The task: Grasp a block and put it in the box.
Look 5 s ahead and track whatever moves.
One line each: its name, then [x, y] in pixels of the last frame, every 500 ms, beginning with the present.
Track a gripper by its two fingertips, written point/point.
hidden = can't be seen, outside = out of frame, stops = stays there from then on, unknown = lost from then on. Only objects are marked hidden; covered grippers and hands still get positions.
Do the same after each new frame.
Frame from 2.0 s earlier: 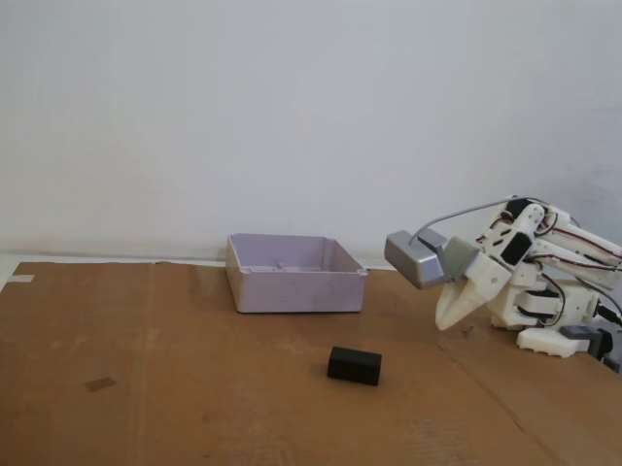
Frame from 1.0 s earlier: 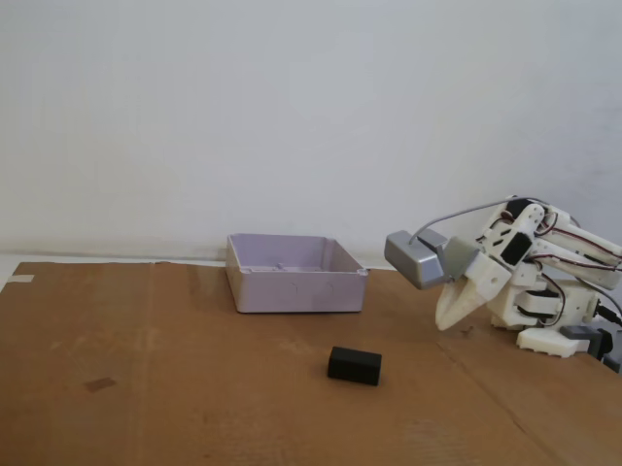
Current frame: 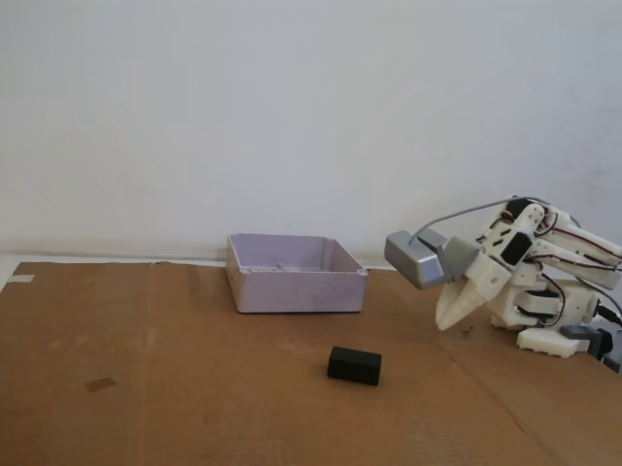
gripper: [437, 324]/[437, 324] [437, 324]/[437, 324] [437, 324]/[437, 324] [437, 322]/[437, 322] [423, 294]/[423, 294] [418, 265]/[418, 265] [408, 268]/[408, 268] [395, 286]/[395, 286] [378, 295]/[378, 295] [374, 316]/[374, 316] [374, 320]/[374, 320]

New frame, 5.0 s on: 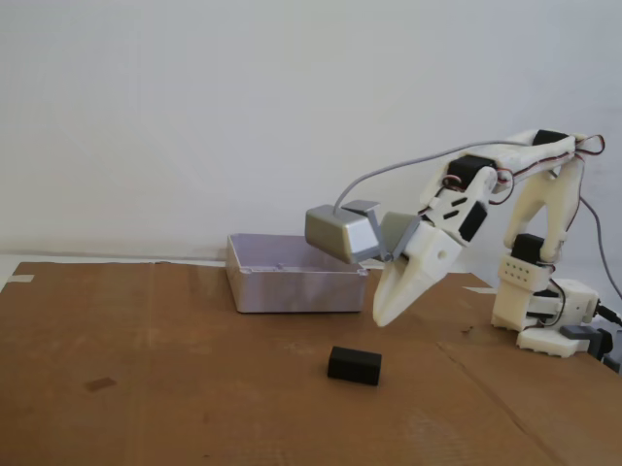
gripper: [374, 320]/[374, 320] [375, 329]/[375, 329] [360, 324]/[360, 324] [356, 321]/[356, 321] [350, 321]/[319, 296] [368, 331]/[320, 295] [369, 355]/[319, 322] [366, 367]/[316, 336] [359, 371]/[308, 338] [360, 380]/[309, 350] [359, 384]/[306, 353]

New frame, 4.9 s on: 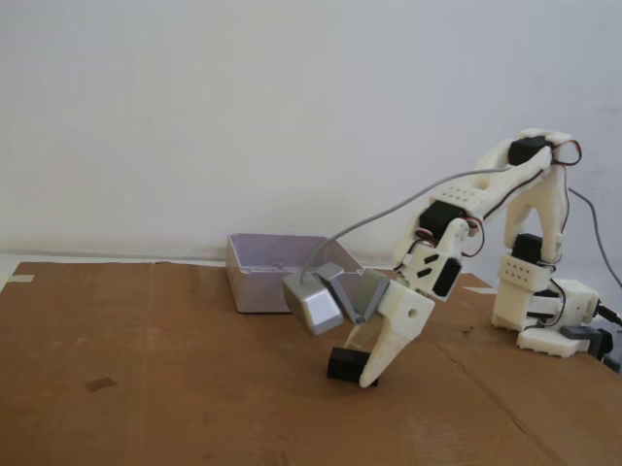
black block: [355, 366] [355, 366] [355, 366] [355, 368] [355, 369] [356, 371] [356, 371] [350, 366] [330, 324] [307, 273] [292, 229]
gripper: [360, 383]/[308, 353] [359, 384]/[306, 354] [359, 385]/[306, 355] [352, 383]/[322, 365] [352, 383]/[331, 371] [352, 383]/[332, 371] [352, 383]/[332, 371] [345, 377]/[326, 364] [325, 354]/[307, 339] [296, 289]/[281, 271] [282, 221]/[272, 202]

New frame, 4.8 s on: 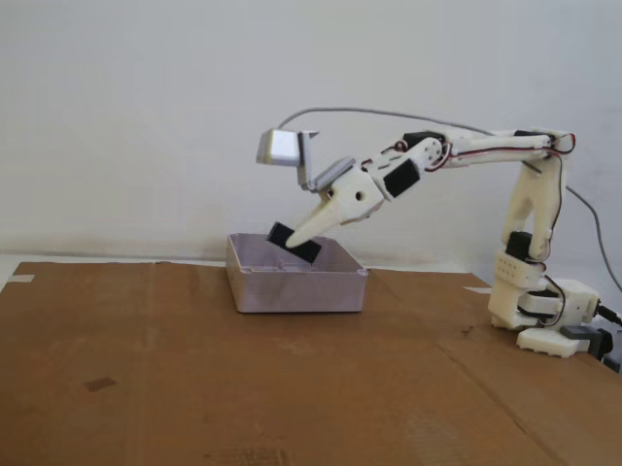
black block: [294, 243] [289, 208] [292, 192] [304, 217] [308, 239] [306, 253] [301, 261] [296, 264] [296, 267] [295, 274] [294, 275]
gripper: [286, 243]/[274, 225] [278, 193]/[271, 175] [283, 183]/[279, 167] [297, 222]/[290, 208] [300, 242]/[291, 228] [295, 259]/[286, 246] [294, 263]/[286, 250] [288, 265]/[281, 252] [288, 265]/[281, 252] [286, 267]/[275, 247] [286, 267]/[274, 247]

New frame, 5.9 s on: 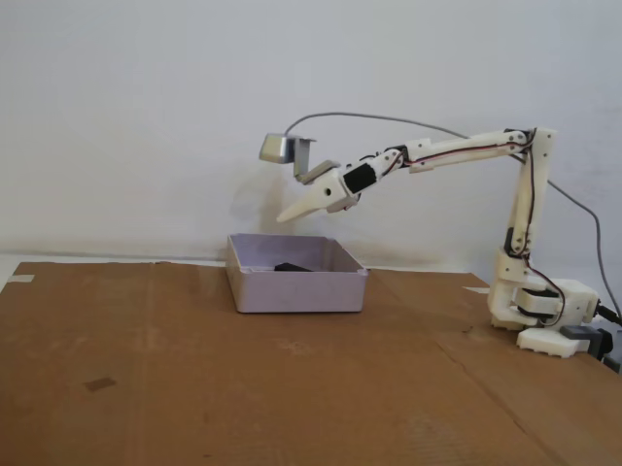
gripper: [280, 220]/[271, 196] [277, 204]/[271, 185] [287, 179]/[287, 179] [301, 203]/[301, 203] [326, 203]/[326, 203] [355, 215]/[355, 215] [372, 232]/[372, 232] [376, 239]/[376, 239] [378, 242]/[378, 242] [381, 249]/[381, 248] [394, 284]/[393, 284]

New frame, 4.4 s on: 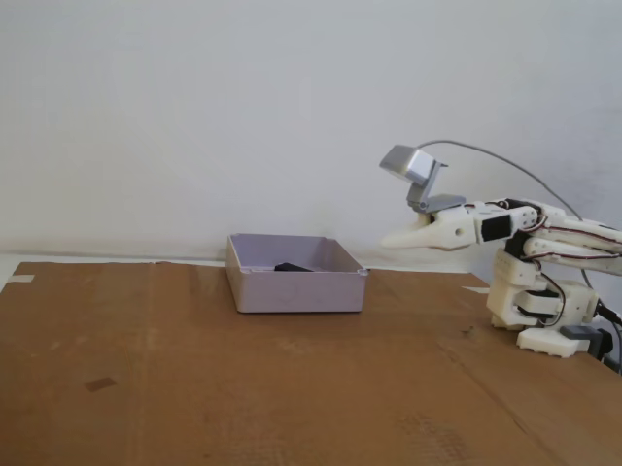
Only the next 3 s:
gripper: [380, 242]/[380, 242] [391, 279]/[391, 279] [409, 307]/[409, 307] [427, 322]/[427, 322] [433, 326]/[433, 326] [438, 328]/[438, 328] [438, 328]/[438, 328]

